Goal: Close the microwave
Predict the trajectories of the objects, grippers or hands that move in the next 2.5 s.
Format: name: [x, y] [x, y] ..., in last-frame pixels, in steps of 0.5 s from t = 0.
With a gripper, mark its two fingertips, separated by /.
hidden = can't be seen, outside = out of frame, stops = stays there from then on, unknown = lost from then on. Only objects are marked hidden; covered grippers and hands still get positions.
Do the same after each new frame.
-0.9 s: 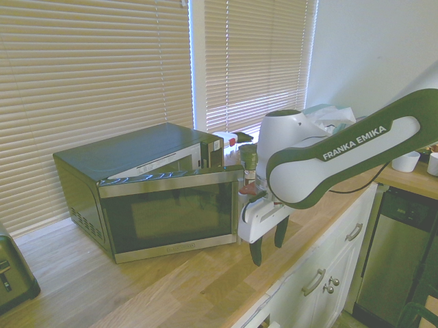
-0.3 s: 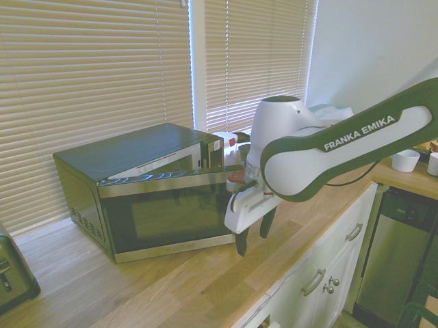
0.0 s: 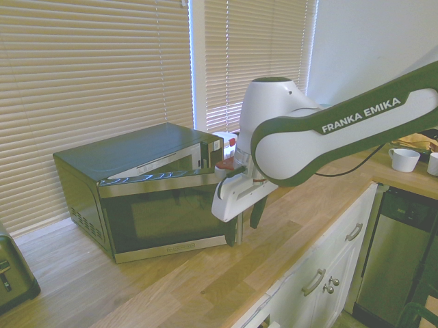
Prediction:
microwave door: [172, 214] [172, 214] [171, 212] [164, 207] [159, 203] [157, 201]
robot gripper: [231, 247]/[253, 228] [208, 225]/[233, 210] [190, 200]/[218, 193] [174, 189]/[205, 181] [166, 182]/[198, 175] [170, 182]/[200, 175]

